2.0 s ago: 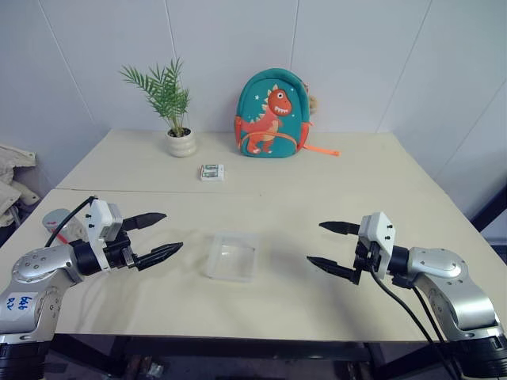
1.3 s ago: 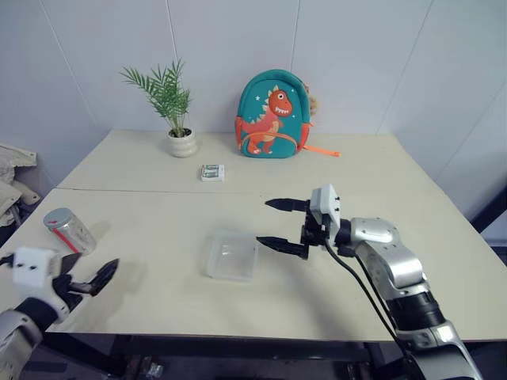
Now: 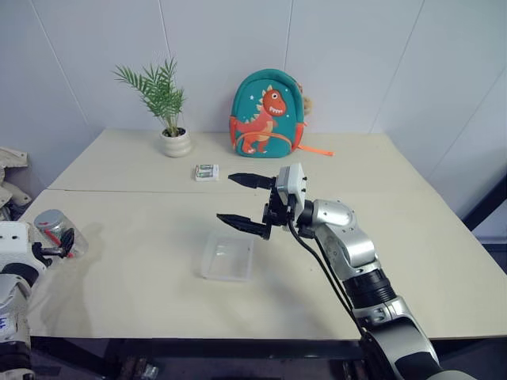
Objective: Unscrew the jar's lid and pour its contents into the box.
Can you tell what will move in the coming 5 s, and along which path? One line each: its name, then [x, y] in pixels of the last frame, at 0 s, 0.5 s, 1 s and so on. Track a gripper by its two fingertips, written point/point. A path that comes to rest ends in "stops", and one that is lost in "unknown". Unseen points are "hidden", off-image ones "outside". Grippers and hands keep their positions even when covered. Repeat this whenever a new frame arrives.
silver can-shaped jar: [62, 234] [64, 233] [67, 227] [162, 226] [210, 230] [225, 239] [227, 240] [229, 240] [234, 244] [235, 258] [229, 254]
round gray lid: [49, 219] [55, 218] [59, 212] [155, 207] [206, 210] [223, 219] [224, 220] [226, 221] [232, 224] [235, 237] [227, 234]
left gripper: [22, 230]/[73, 228] [41, 225]/[85, 224] [48, 220]/[83, 219] [158, 214]/[181, 223] [215, 218]/[229, 233] [231, 226]/[237, 245] [233, 226]/[241, 244] [235, 225]/[245, 244] [241, 230]/[252, 249] [246, 244]/[253, 266] [240, 240]/[246, 261]
right gripper: [227, 177]/[216, 215] [230, 173]/[217, 211] [234, 175]/[222, 213] [266, 185]/[254, 223] [262, 193]/[249, 229] [225, 199]/[208, 234] [224, 203]/[210, 233] [223, 207]/[212, 231] [226, 212]/[219, 235] [223, 226]/[229, 253] [234, 210]/[242, 246]

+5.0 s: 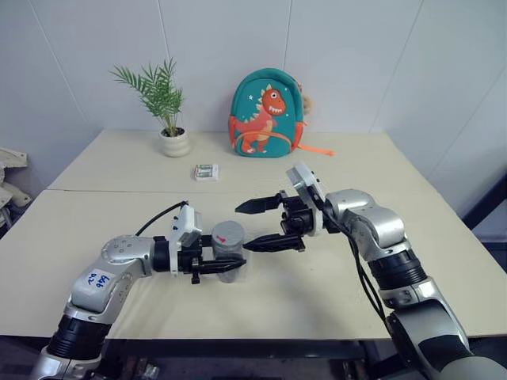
silver can-shaped jar: [229, 254] [227, 251] [227, 249] [228, 246] [229, 244] [231, 244] [231, 243] [233, 241] stops
round gray lid: [227, 234] [225, 231] [226, 229] [226, 226] [227, 223] [229, 224] [230, 223] [231, 222] stops
left gripper: [240, 240]/[246, 261] [237, 237]/[244, 256] [237, 235]/[246, 253] [237, 232]/[247, 251] [238, 230]/[248, 248] [239, 230]/[250, 249] [240, 229]/[250, 248] [241, 228]/[252, 247] [242, 227]/[253, 245] stops
right gripper: [234, 210]/[242, 246] [227, 201]/[227, 238] [237, 199]/[231, 232] [255, 197]/[248, 225] [274, 194]/[265, 218] [238, 197]/[233, 228] [243, 197]/[236, 227] [258, 197]/[250, 223] [273, 196]/[265, 220] [240, 197]/[234, 227] [221, 199]/[214, 230]

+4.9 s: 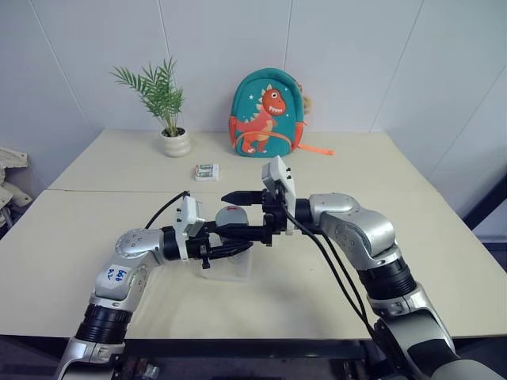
round gray lid: [231, 218] [232, 218] [227, 220] [231, 224] [232, 226] [232, 226] [232, 226] [232, 226] [250, 195] [304, 218] [335, 234]
left gripper: [242, 224]/[253, 243] [242, 225]/[254, 244] [238, 227]/[249, 246] [242, 232]/[252, 251] [243, 234]/[253, 253] [243, 234]/[253, 253] [243, 234]/[253, 253] [243, 234]/[253, 253] [240, 230]/[250, 249] [236, 226]/[246, 243] [232, 222]/[242, 238]
right gripper: [220, 199]/[214, 230] [222, 199]/[215, 230] [242, 197]/[236, 228] [248, 195]/[243, 225] [234, 202]/[230, 233] [222, 207]/[217, 239] [223, 207]/[219, 239] [222, 211]/[218, 234] [240, 182]/[235, 199] [303, 206]/[291, 218] [341, 220]/[322, 230]

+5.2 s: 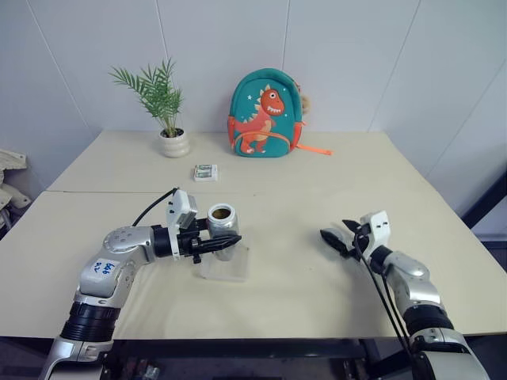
silver can-shaped jar: [223, 232] [212, 217] [196, 200] [190, 197] [200, 194] [208, 193] [216, 192] [189, 196] [141, 205] [93, 209] [100, 212]
left gripper: [231, 221]/[242, 237] [217, 207]/[231, 220] [198, 190]/[215, 201] [186, 191]/[208, 202] [198, 201]/[217, 188] [207, 194]/[226, 188] [217, 188]/[236, 189] [194, 199]/[176, 184] [126, 198]/[156, 200] [78, 203]/[106, 199] [81, 210]/[113, 208]
right gripper: [341, 220]/[320, 230] [314, 198]/[302, 225] [292, 199]/[286, 238] [291, 201]/[283, 237] [287, 196]/[276, 230] [283, 198]/[271, 230] [280, 199]/[266, 229] [280, 200]/[267, 230] [266, 194]/[257, 228] [262, 192]/[254, 226] [262, 192]/[254, 227]

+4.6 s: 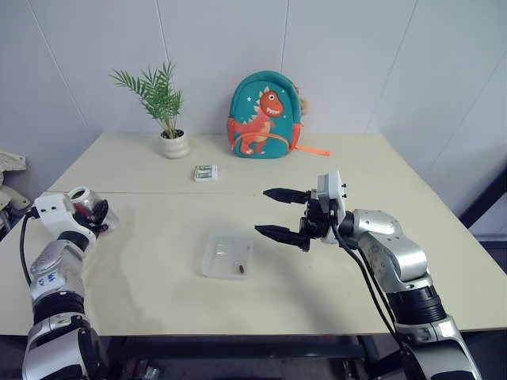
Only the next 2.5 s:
silver can-shaped jar: [93, 210] [101, 213] [109, 216] [114, 218] [114, 218] hidden
left gripper: [78, 204]/[107, 200] [81, 211]/[115, 210] [84, 218]/[122, 220] [103, 221]/[137, 234] [144, 218]/[163, 249] [166, 212]/[181, 247]
right gripper: [262, 192]/[254, 226] [263, 192]/[254, 227] [263, 193]/[254, 227] [268, 196]/[260, 230] [281, 203]/[275, 238] [295, 208]/[290, 245]

